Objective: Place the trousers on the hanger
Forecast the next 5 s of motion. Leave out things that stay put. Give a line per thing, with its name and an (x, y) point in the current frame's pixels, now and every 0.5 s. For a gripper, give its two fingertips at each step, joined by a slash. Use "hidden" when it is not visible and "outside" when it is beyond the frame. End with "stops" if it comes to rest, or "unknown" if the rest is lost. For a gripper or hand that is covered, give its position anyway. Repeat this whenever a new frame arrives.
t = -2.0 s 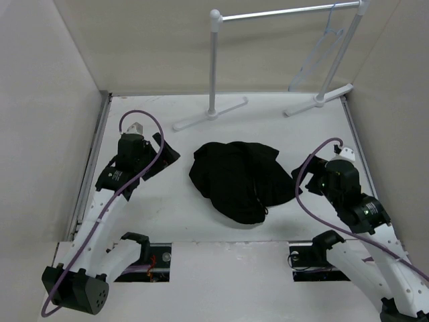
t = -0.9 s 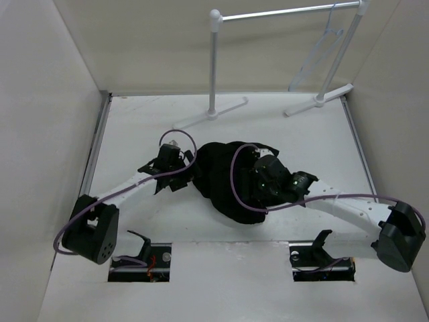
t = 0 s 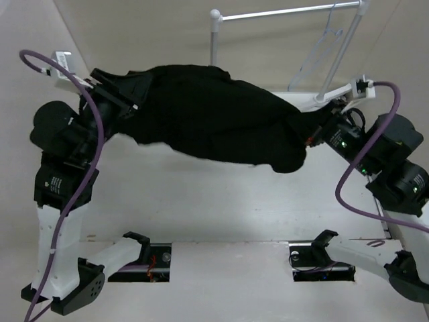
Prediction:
black trousers: (209, 114) (213, 181) (213, 181) (212, 182) (211, 182) (210, 182) (210, 180) (210, 178) (213, 179) (217, 180) (217, 180)
robot's left gripper: (147, 79)/(155, 74) (150, 186)/(165, 177) (151, 197)/(165, 188) (153, 193)/(161, 187) (210, 198)/(223, 198) (197, 210)/(209, 209) (185, 206)/(196, 204) (171, 178)/(187, 170) (168, 149)/(182, 139) (152, 149)/(163, 137) (125, 139)/(132, 127)
robot's right gripper: (283, 113)/(283, 113) (292, 174)/(296, 176) (290, 178)/(305, 186) (271, 186)/(290, 194) (307, 169)/(316, 178) (305, 176)/(307, 178) (317, 136)/(318, 137) (316, 129)/(326, 140) (311, 175)/(320, 187) (340, 175)/(343, 187) (324, 161)/(327, 165)

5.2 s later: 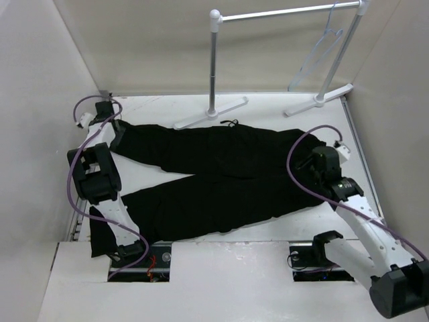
robot's left gripper: (114, 148)/(119, 138) (115, 156)/(117, 153) (104, 175)/(107, 167) (113, 153)/(114, 149) (102, 171)/(105, 160) (105, 129)/(112, 115) (115, 140)/(122, 131) (115, 141)/(116, 140) (108, 130)/(109, 128) (112, 132)/(113, 130) (118, 133)/(126, 123)
robot's right gripper: (298, 163)/(304, 168) (283, 172)/(292, 179) (277, 173)/(290, 182) (273, 174)/(285, 182) (273, 173)/(285, 182) (274, 176)/(275, 177) (270, 172)/(278, 178) (281, 158)/(291, 167) (318, 135)/(327, 149) (319, 139)/(319, 139) (337, 125)/(343, 142)

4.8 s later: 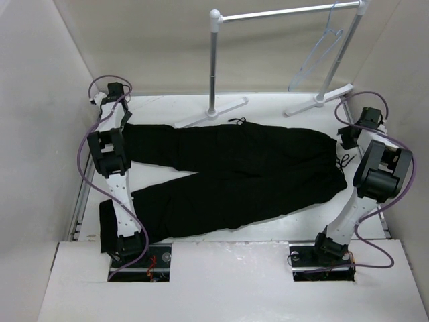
black trousers: (223, 176) (223, 176) (223, 176) (220, 172) (220, 169) (220, 169) (220, 169) (221, 168) (222, 167) (223, 157) (224, 149)
robot's left gripper: (119, 130)/(125, 123) (108, 158)/(116, 144) (112, 204)/(118, 191) (115, 177)/(116, 176) (108, 174)/(113, 162) (118, 222)/(121, 207) (118, 206)/(118, 204) (124, 199)/(125, 197) (120, 194)/(120, 192) (106, 169)/(107, 167) (119, 126)/(120, 124)
robot's right gripper: (338, 135)/(341, 143) (311, 119)/(316, 128) (274, 149)/(286, 159) (279, 169)/(292, 180) (285, 174)/(288, 176) (268, 181)/(279, 187) (303, 184)/(310, 197) (322, 195)/(327, 206) (328, 190)/(328, 190) (325, 170)/(325, 170) (322, 133)/(323, 133)

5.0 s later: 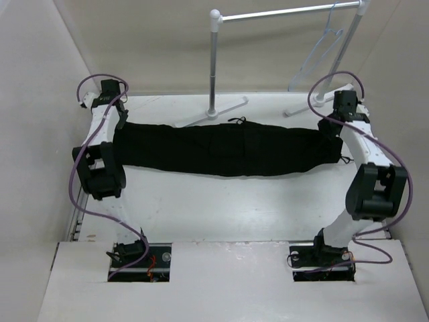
black trousers: (225, 148) (220, 146) (219, 146) (221, 146) (224, 161) (223, 169) (223, 170) (241, 169) (266, 169) (231, 167) (219, 171)
robot's left gripper: (120, 126)/(121, 124) (119, 116)/(121, 112) (125, 168)/(131, 153) (130, 163)/(134, 152) (122, 176)/(122, 173) (116, 190)/(122, 174) (138, 174)/(148, 160) (148, 167)/(159, 154) (160, 146)/(173, 134) (128, 164)/(137, 148) (143, 161)/(152, 147)
robot's right gripper: (322, 130)/(322, 130) (312, 118)/(317, 128) (319, 130)/(327, 147) (319, 148)/(322, 155) (323, 168)/(323, 168) (330, 167)/(336, 188) (327, 170)/(329, 178) (356, 140)/(356, 142) (325, 112)/(326, 113) (190, 116)/(195, 117) (204, 145)/(218, 145)

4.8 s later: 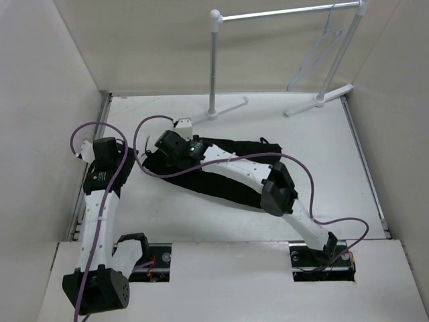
black trousers: (220, 171) (218, 171) (216, 174) (213, 179) (207, 182) stops
light blue hanger: (319, 51) (319, 51) (319, 51) (319, 51) (319, 51) (319, 51) (319, 51) (317, 44) (298, 78) (278, 129) (271, 154)
robot's left gripper: (127, 169)/(134, 152) (184, 148)/(195, 138) (156, 181)/(167, 169) (199, 150)/(212, 142) (215, 163)/(227, 156) (213, 154)/(219, 150) (187, 176)/(193, 171) (185, 176)/(197, 168) (199, 138)/(212, 129) (251, 124)/(265, 121) (265, 142)/(277, 142)
robot's right gripper: (175, 157)/(193, 155) (254, 154)/(256, 154) (254, 190)/(261, 192) (257, 186)/(263, 188) (265, 191)/(278, 197) (311, 82)/(313, 84) (297, 67)/(301, 70) (300, 55)/(300, 55) (287, 87)/(288, 87) (270, 163)/(270, 163) (276, 172)/(276, 172)

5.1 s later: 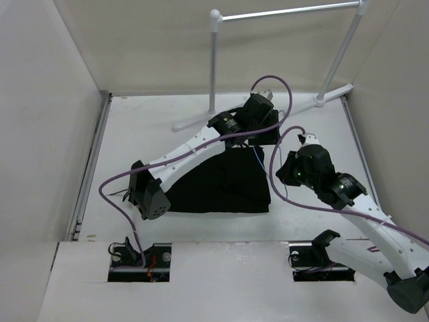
black trousers: (206, 182) (206, 182) (206, 182) (206, 182) (206, 182) (206, 182) (213, 181) (230, 178) (233, 176) (231, 176) (230, 164)
light blue hanger: (272, 154) (272, 157) (273, 162) (270, 172) (265, 177) (263, 178) (255, 177) (230, 176) (216, 177) (221, 175) (228, 156)
robot's left gripper: (268, 142)/(281, 141) (272, 148)/(279, 147) (271, 150)/(274, 149) (263, 165)/(265, 164) (256, 172)/(258, 172) (255, 173)/(257, 172) (249, 173)/(251, 172) (216, 171)/(218, 170) (217, 169)/(219, 169) (225, 166)/(227, 166) (232, 140)/(234, 140)
robot's right gripper: (277, 172)/(277, 172) (276, 173)/(276, 173) (278, 169)/(288, 170) (273, 178)/(276, 179) (260, 174)/(271, 180) (255, 175)/(264, 179) (267, 171)/(267, 171) (287, 171)/(287, 171) (284, 171)/(285, 171) (281, 171)/(282, 172) (281, 150)/(294, 158)

